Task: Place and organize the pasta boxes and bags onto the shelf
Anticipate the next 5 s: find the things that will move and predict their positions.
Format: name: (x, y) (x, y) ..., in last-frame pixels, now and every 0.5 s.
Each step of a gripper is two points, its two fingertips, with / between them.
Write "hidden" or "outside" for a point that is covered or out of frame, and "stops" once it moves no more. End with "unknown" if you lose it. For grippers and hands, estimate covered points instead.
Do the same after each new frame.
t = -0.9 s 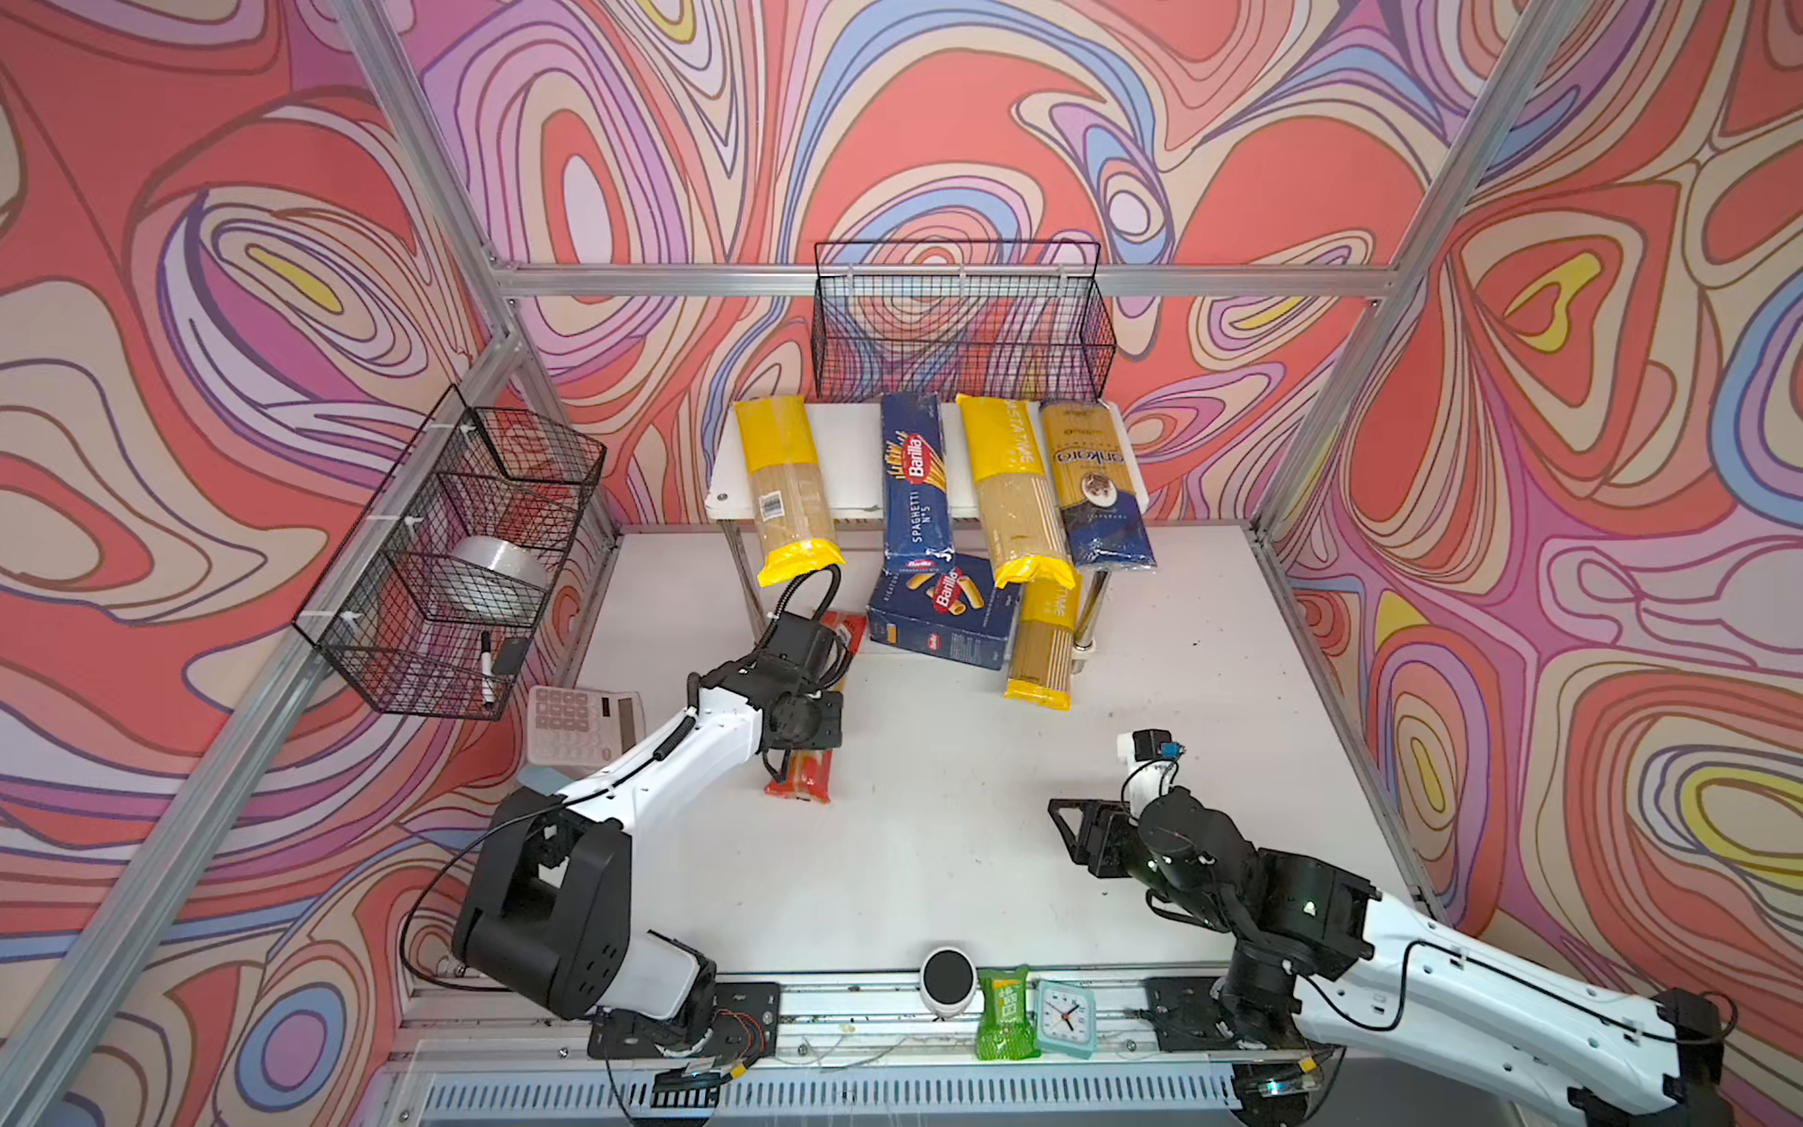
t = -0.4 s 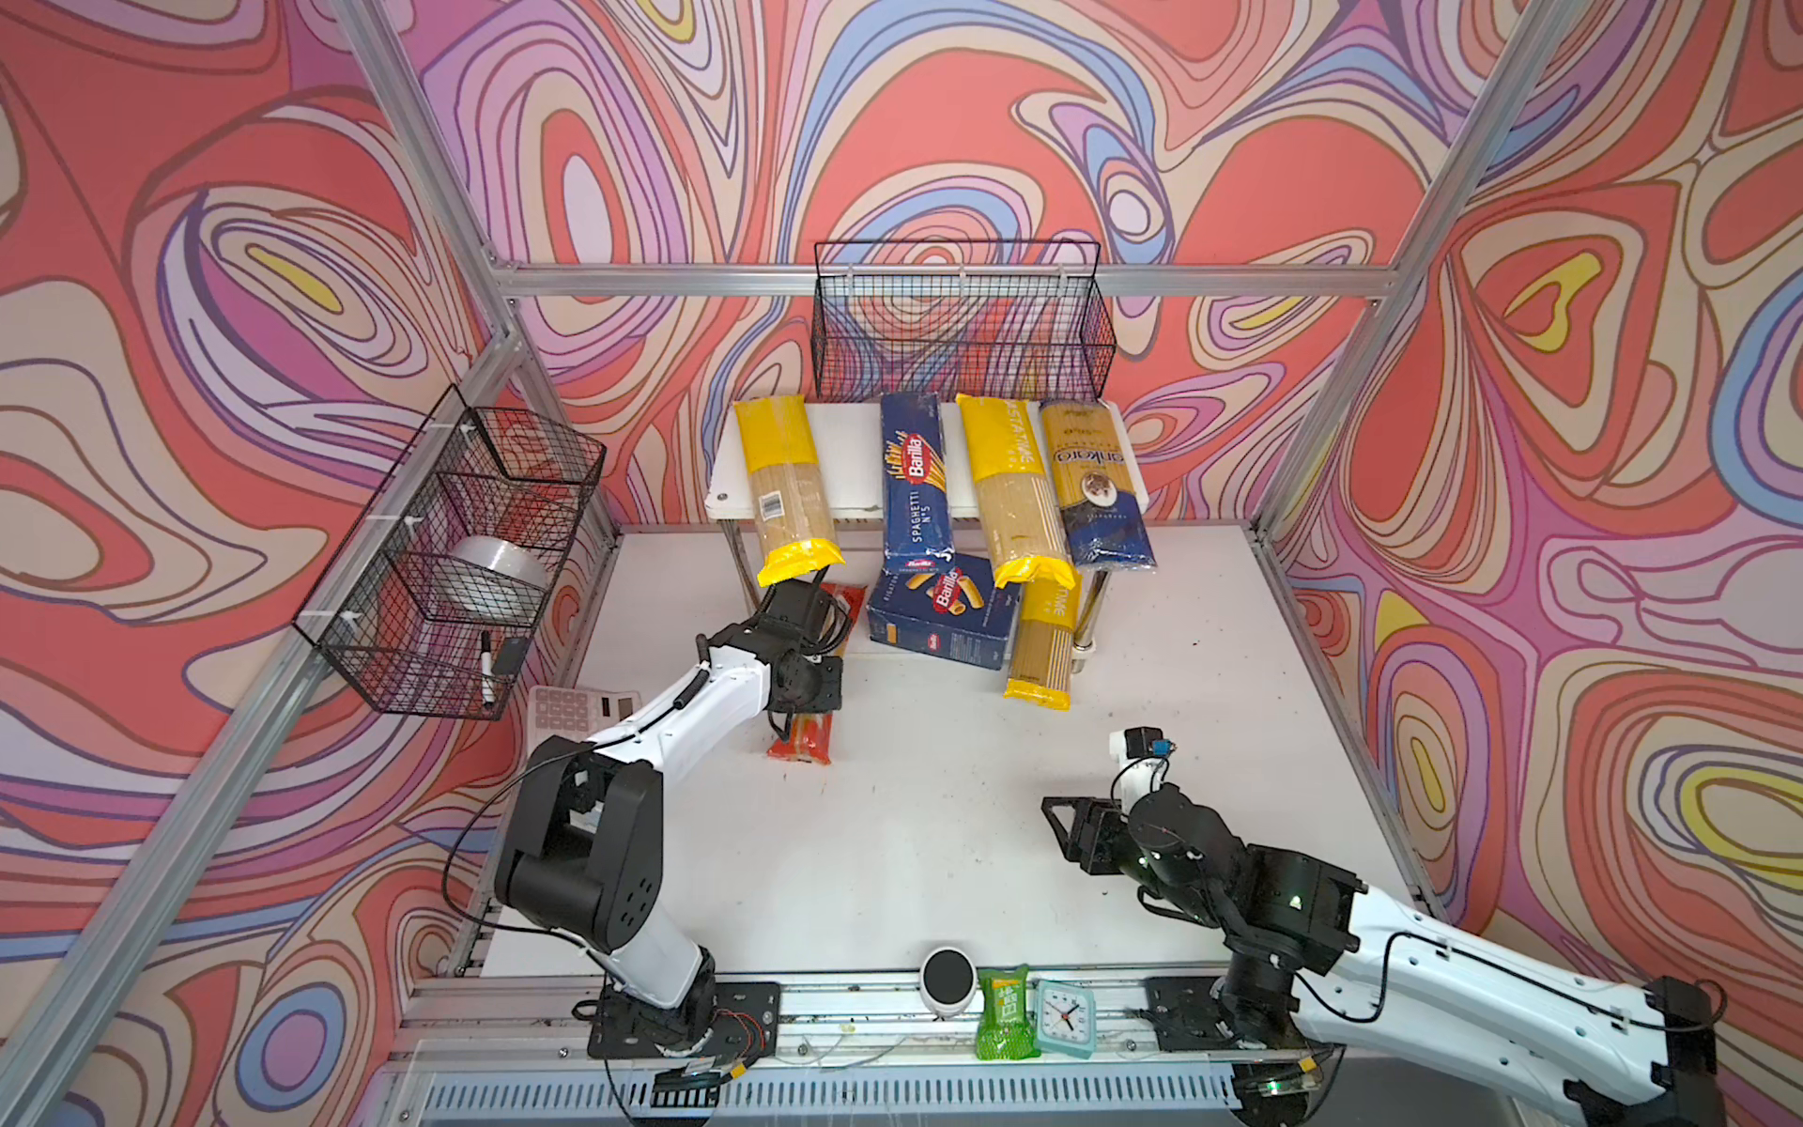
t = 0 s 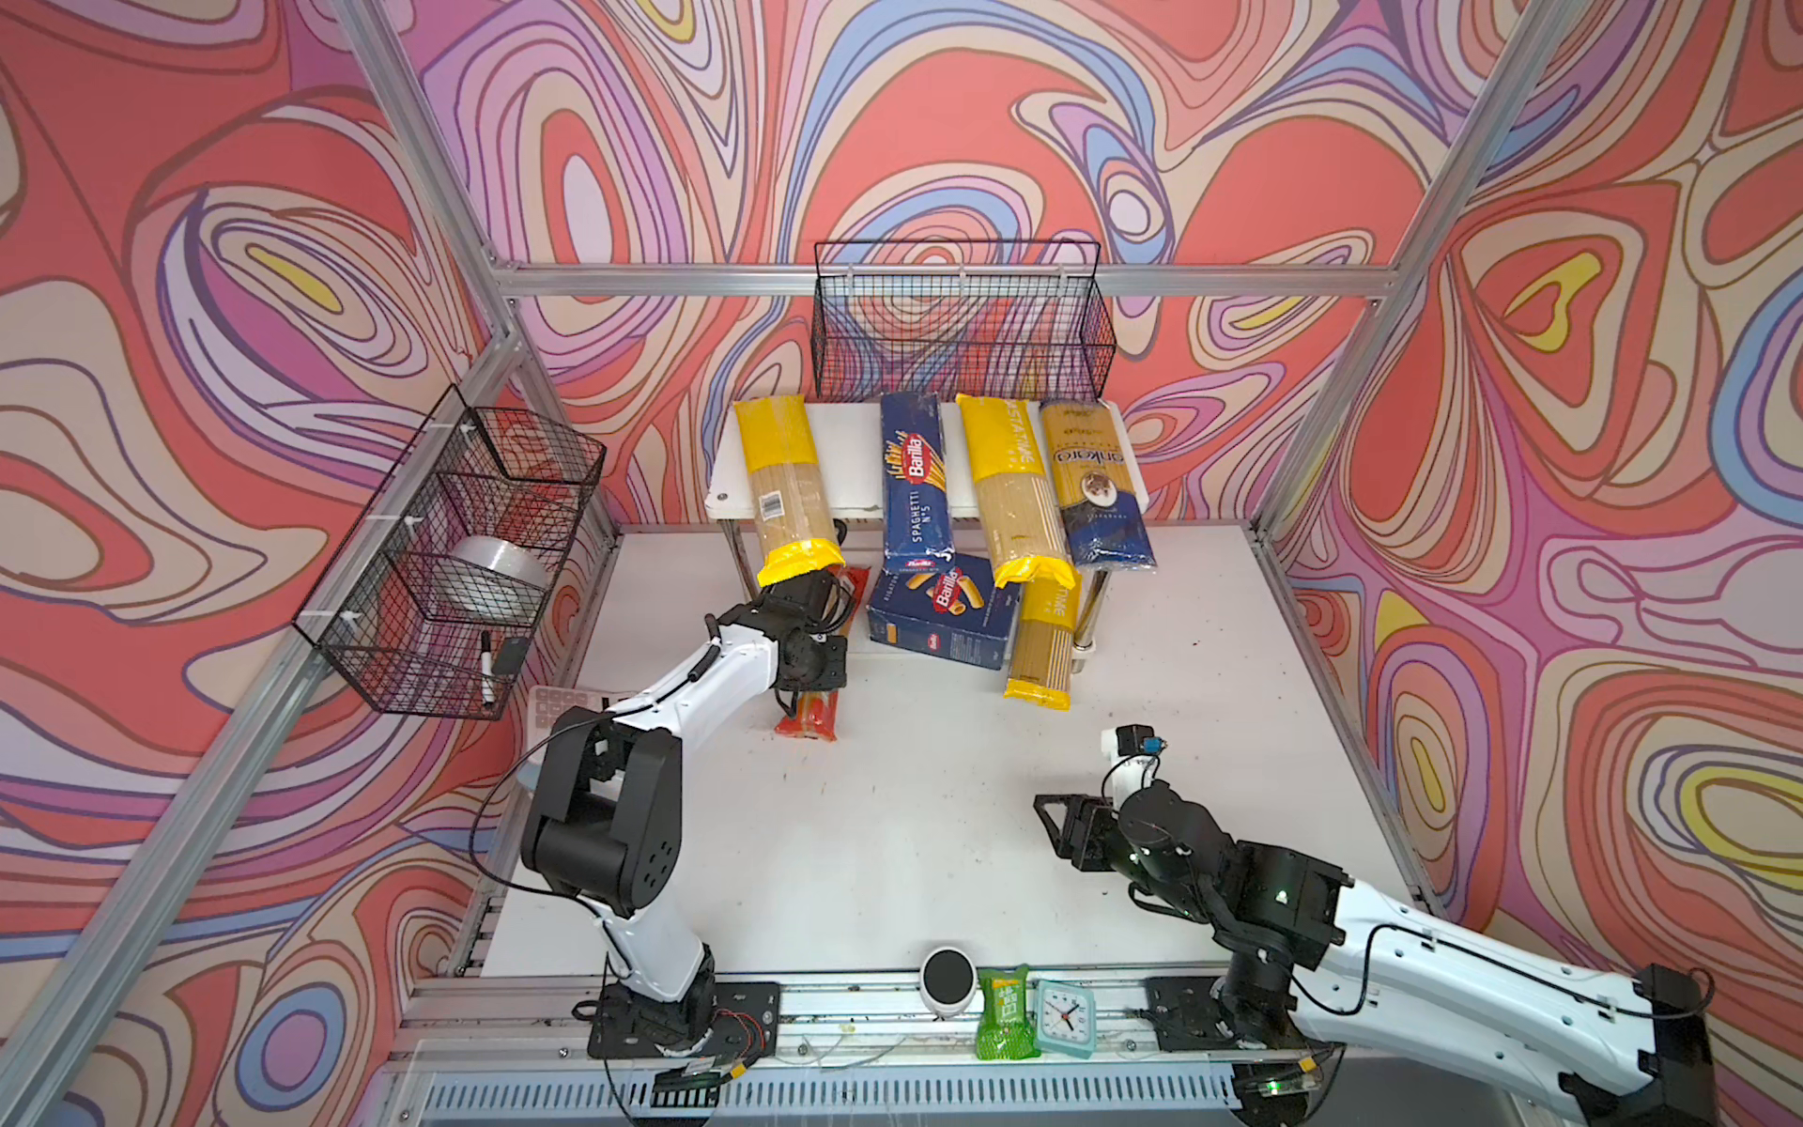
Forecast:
red spaghetti bag: (825, 648) (828, 645) (831, 651) (825, 699) (820, 780) (820, 780) (820, 777) (822, 773) (819, 774) (809, 775) (800, 760)
robot's left gripper: (816, 672)/(834, 671) (812, 665)/(842, 665) (791, 667)/(855, 667) (780, 680)/(848, 679) (778, 771)/(850, 768) (764, 841)/(838, 833) (774, 839)/(841, 834) (788, 833)/(838, 830) (810, 824)/(826, 823) (788, 837)/(806, 836) (780, 818)/(799, 819)

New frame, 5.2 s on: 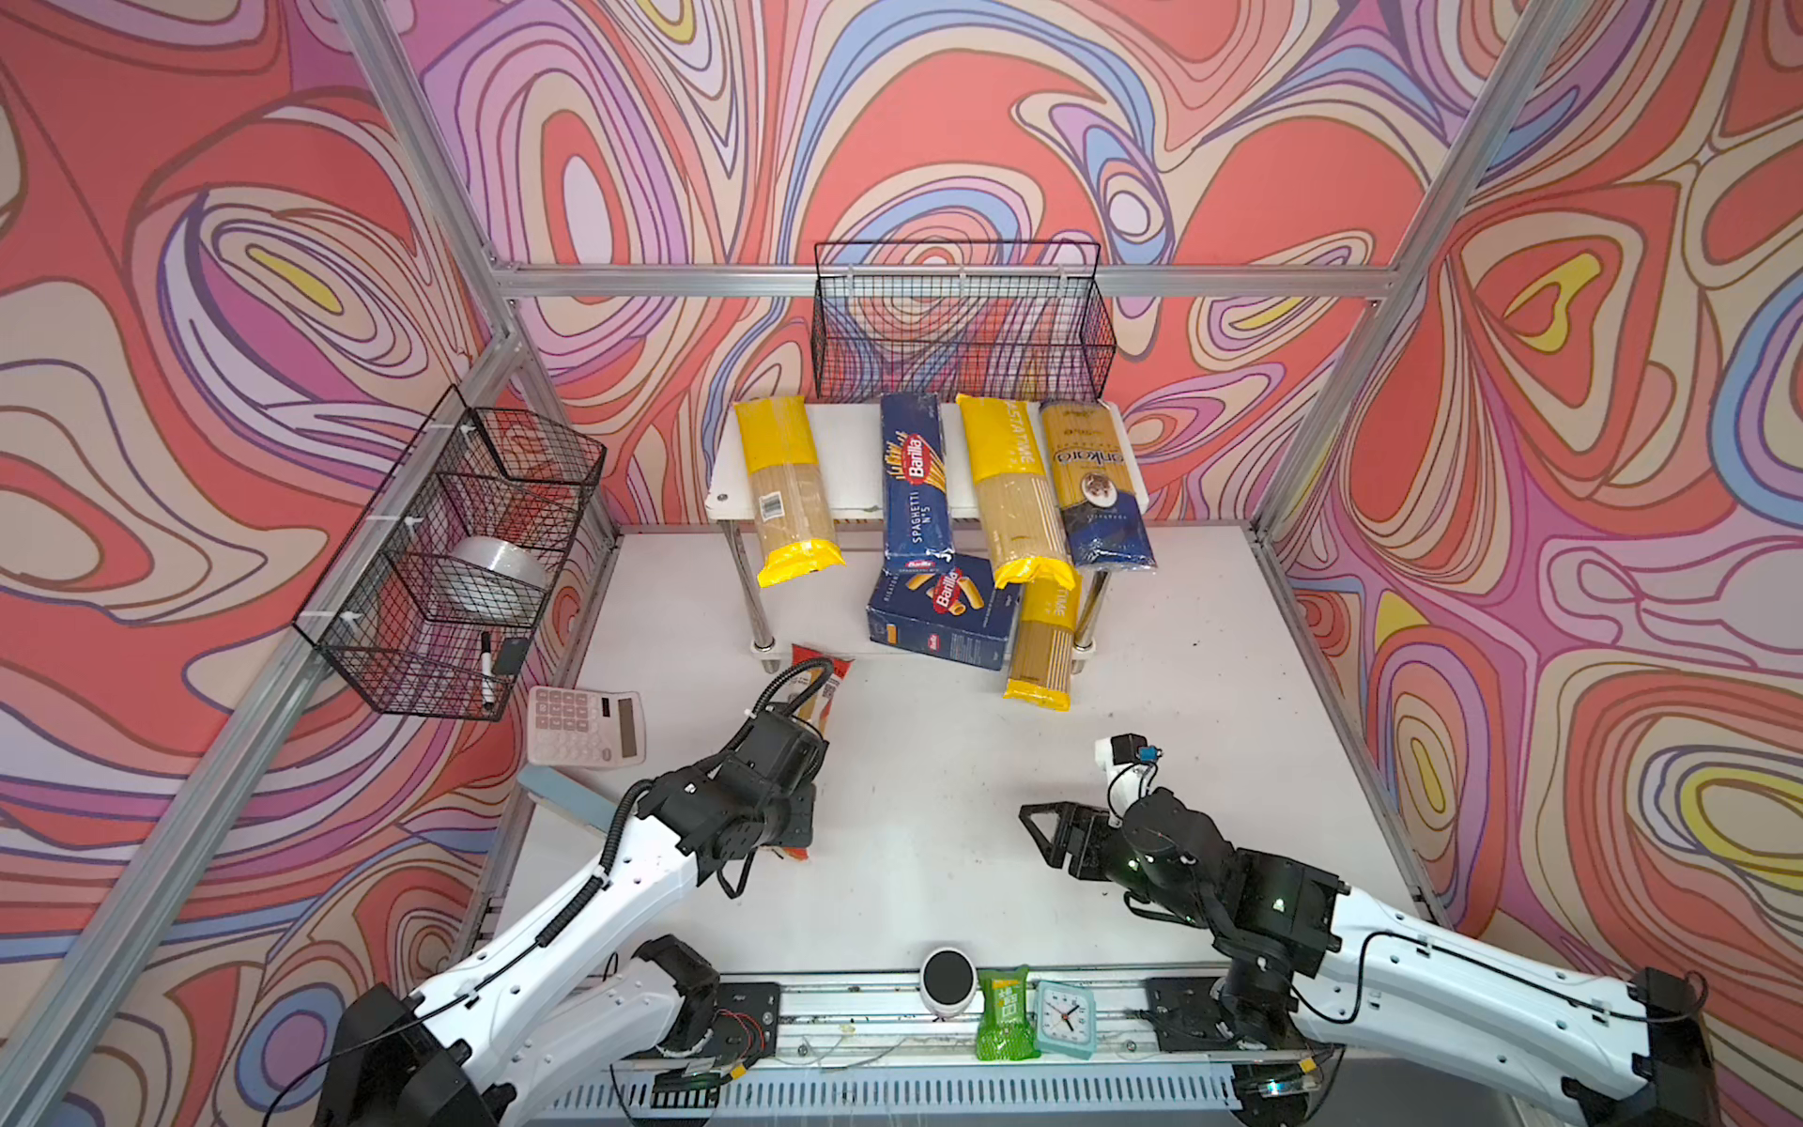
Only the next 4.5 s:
red spaghetti bag: (797, 749) (800, 700) (822, 652) (829, 615) stops
robot's left gripper: (778, 805)/(796, 806) (789, 749)/(807, 749) (807, 696)/(824, 696) (812, 656)/(828, 656) (805, 640)/(839, 641) (770, 666)/(837, 667) (716, 717)/(791, 712) (633, 750)/(709, 730) (640, 721)/(714, 704) (683, 705)/(752, 699)
robot's right gripper: (1022, 812)/(1062, 817) (1023, 812)/(1063, 817) (1024, 812)/(1066, 817) (1004, 815)/(1047, 821) (1007, 796)/(1047, 804) (1039, 793)/(1085, 803) (1061, 754)/(1128, 761) (1171, 677)/(1243, 697) (1172, 666)/(1239, 683) (1170, 662)/(1232, 678)

